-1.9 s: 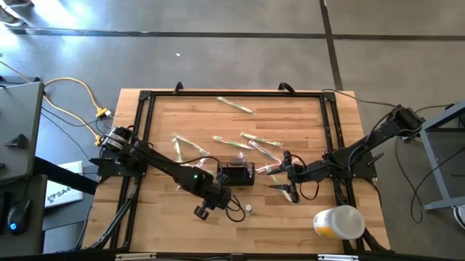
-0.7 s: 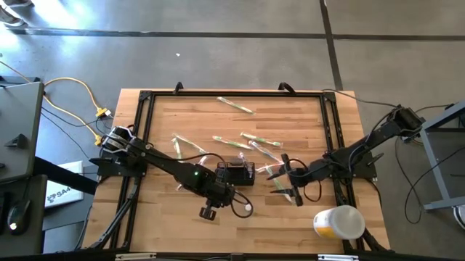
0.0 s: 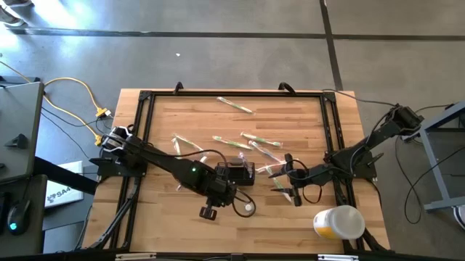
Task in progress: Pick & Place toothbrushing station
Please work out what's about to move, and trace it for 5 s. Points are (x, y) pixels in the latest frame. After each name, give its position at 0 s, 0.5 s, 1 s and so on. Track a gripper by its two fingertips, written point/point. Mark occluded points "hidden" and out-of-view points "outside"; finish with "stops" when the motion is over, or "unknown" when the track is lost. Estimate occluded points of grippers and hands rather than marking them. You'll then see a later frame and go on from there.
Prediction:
robot's left gripper: (225, 194)/(224, 199) (235, 167)/(234, 171) (237, 167)/(237, 171) (238, 169)/(238, 173) (239, 170)/(239, 174) (237, 167)/(237, 172) (235, 168)/(235, 172) (235, 169)/(235, 173) (235, 167)/(236, 171) (237, 169)/(237, 174) (237, 170)/(238, 176)

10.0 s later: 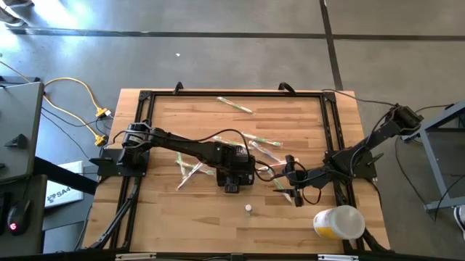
robot's left gripper: (241, 170)/(240, 179) (241, 169)/(240, 179) (239, 167)/(238, 177) (236, 166)/(236, 176) (227, 163)/(227, 173) (211, 167)/(212, 177) (216, 170)/(213, 181) (209, 170)/(207, 181) (208, 169)/(206, 180) (216, 171)/(215, 181) (214, 181)/(214, 192)
robot's right gripper: (272, 190)/(271, 179) (273, 190)/(271, 179) (273, 190)/(271, 179) (273, 190)/(271, 179) (274, 194)/(272, 183) (274, 182)/(275, 172) (279, 182)/(281, 174) (278, 183)/(280, 175) (276, 181)/(279, 173) (271, 178)/(275, 172) (270, 178)/(274, 172)

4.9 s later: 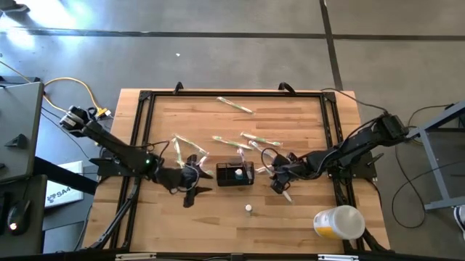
wrapped green toothbrush: (279, 184) (279, 184) (280, 184) (281, 182) (283, 181) hidden (282, 210) (277, 206) (275, 202) (273, 199) (270, 195)
robot's left gripper: (213, 179)/(213, 190) (217, 183)/(217, 194) (217, 185)/(217, 196) (218, 186)/(218, 196) (218, 188)/(218, 198) (223, 189)/(222, 199) (234, 195)/(232, 207) (251, 202)/(248, 220) (255, 191)/(254, 212) (259, 183)/(258, 203) (259, 183)/(258, 202)
robot's right gripper: (270, 178)/(274, 172) (271, 179)/(275, 173) (270, 179)/(274, 173) (273, 177)/(273, 176) (274, 181)/(274, 181) (277, 197)/(277, 197) (270, 211)/(270, 211) (266, 206)/(266, 206) (265, 204)/(265, 203) (260, 199)/(260, 198) (259, 195)/(259, 195)

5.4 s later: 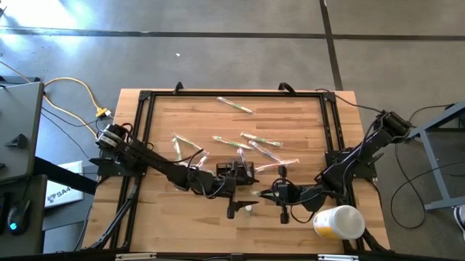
wrapped green toothbrush: (270, 195) (270, 195) (270, 195) (270, 195) (261, 190) (239, 179) (217, 168) (211, 162) (218, 164) (223, 166) hidden
robot's left gripper: (259, 183)/(258, 203) (259, 186)/(258, 200) (259, 190)/(259, 197) (259, 192)/(259, 194) (258, 194)/(258, 196) (248, 193)/(247, 196) (220, 168)/(220, 170) (211, 156)/(212, 158) (216, 156)/(217, 158) (221, 158)/(221, 160) (226, 158)/(227, 160)
robot's right gripper: (259, 195)/(259, 195) (259, 195)/(259, 195) (259, 196)/(259, 196) (259, 197)/(259, 195) (261, 199)/(261, 196) (273, 204)/(272, 192) (278, 208)/(277, 195) (278, 207)/(278, 194) (278, 207)/(278, 194) (279, 211)/(278, 199) (277, 215)/(276, 202)

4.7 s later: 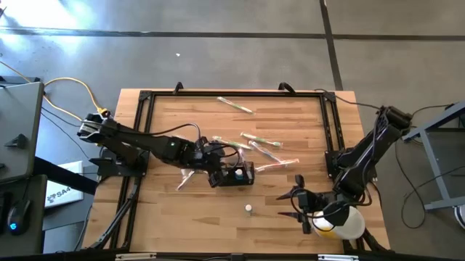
robot's left gripper: (224, 160)/(225, 162) (222, 159)/(224, 165) (227, 155)/(231, 165) (215, 160)/(218, 173) (196, 178)/(199, 190) (192, 186)/(194, 199) (191, 192)/(192, 204) (191, 193)/(193, 206) stops
robot's right gripper: (278, 213)/(277, 200) (277, 215)/(276, 202) (277, 215)/(276, 202) (275, 211)/(274, 202) (266, 232)/(265, 224) (251, 229)/(253, 222) (250, 238)/(253, 229) (253, 222)/(257, 215) (251, 218)/(255, 210) (244, 215)/(248, 207) (239, 211)/(242, 203)

